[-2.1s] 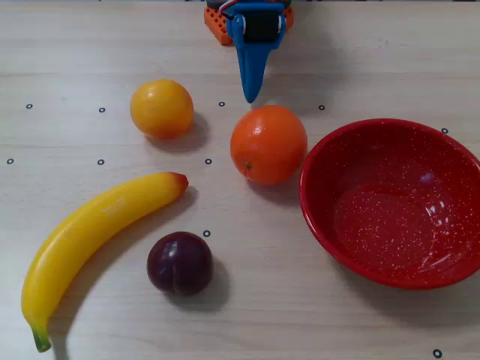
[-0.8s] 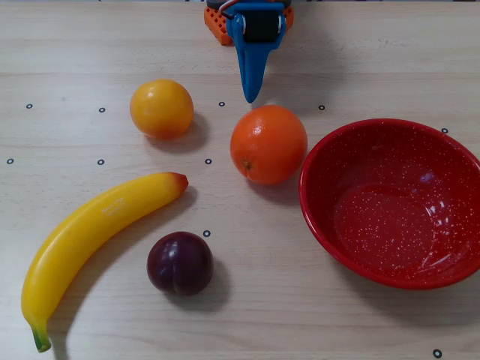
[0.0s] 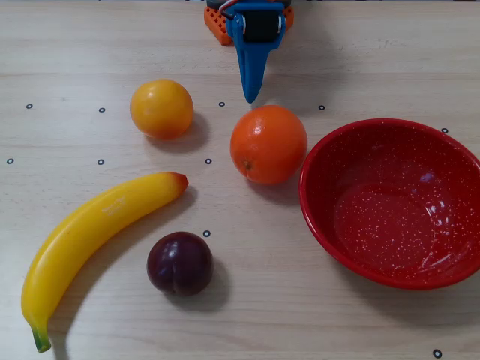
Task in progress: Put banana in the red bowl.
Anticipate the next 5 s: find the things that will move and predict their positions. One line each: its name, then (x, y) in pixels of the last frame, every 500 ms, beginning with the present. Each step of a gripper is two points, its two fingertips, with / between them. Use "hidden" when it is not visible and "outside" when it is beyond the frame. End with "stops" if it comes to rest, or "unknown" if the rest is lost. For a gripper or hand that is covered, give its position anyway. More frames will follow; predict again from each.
blue robot gripper: (249, 101)/(251, 102) (249, 101)/(251, 102) (249, 101)/(251, 102) (242, 91)/(243, 93) (234, 82)/(236, 83) (204, 69)/(205, 71) (142, 81)/(147, 88) (82, 129)/(106, 157) (61, 163)/(109, 196) (78, 179)/(132, 210) (86, 193)/(142, 223)

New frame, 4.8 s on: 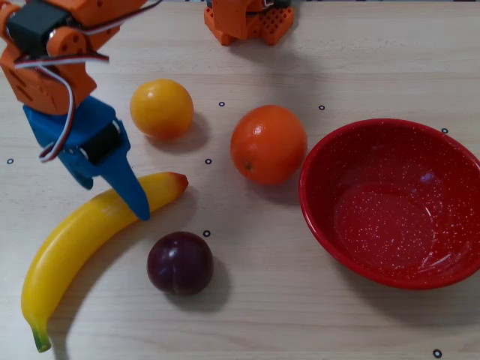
yellow banana: (87, 237) (87, 237) (87, 237) (87, 237) (81, 232) (79, 231) (85, 222) (76, 184) (86, 128) (145, 77) (229, 37)
blue robot gripper: (89, 188)/(145, 219) (81, 199)/(137, 230) (74, 210)/(129, 240) (66, 221)/(121, 251) (62, 218)/(105, 244) (64, 217)/(102, 245) (75, 207)/(109, 238) (63, 170)/(99, 208) (74, 113)/(110, 157) (134, 65)/(170, 108) (216, 32)/(252, 71)

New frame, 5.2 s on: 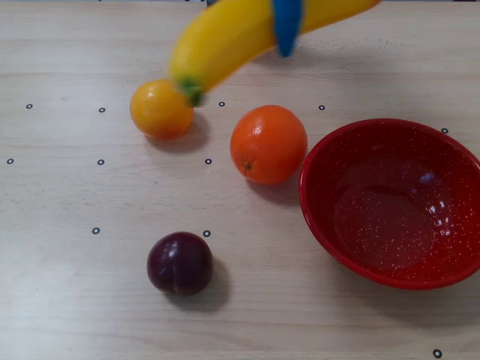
yellow banana: (263, 21) (314, 64) (365, 108) (395, 146) (393, 177) (392, 208) (394, 201) (397, 193) (397, 190) (397, 190) (399, 186)
blue robot gripper: (249, 19)/(285, 56) (294, 57)/(336, 88) (338, 94)/(387, 119) (364, 129)/(417, 150) (361, 158)/(416, 180) (358, 187)/(415, 209) (360, 181)/(419, 197) (362, 175)/(424, 184) (338, 143)/(381, 147) (296, 94)/(307, 95) (261, 59)/(265, 60)

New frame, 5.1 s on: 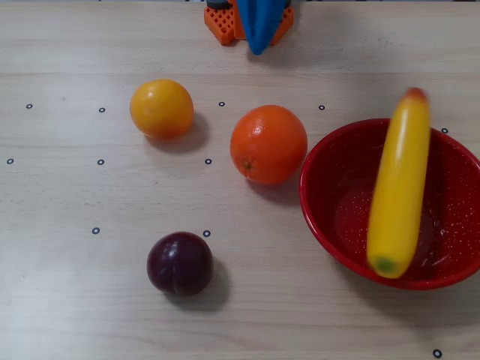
blue robot gripper: (255, 53)/(259, 54) (249, 70)/(252, 71) (243, 87)/(246, 89) (241, 98)/(243, 100) (245, 100)/(246, 102) stops

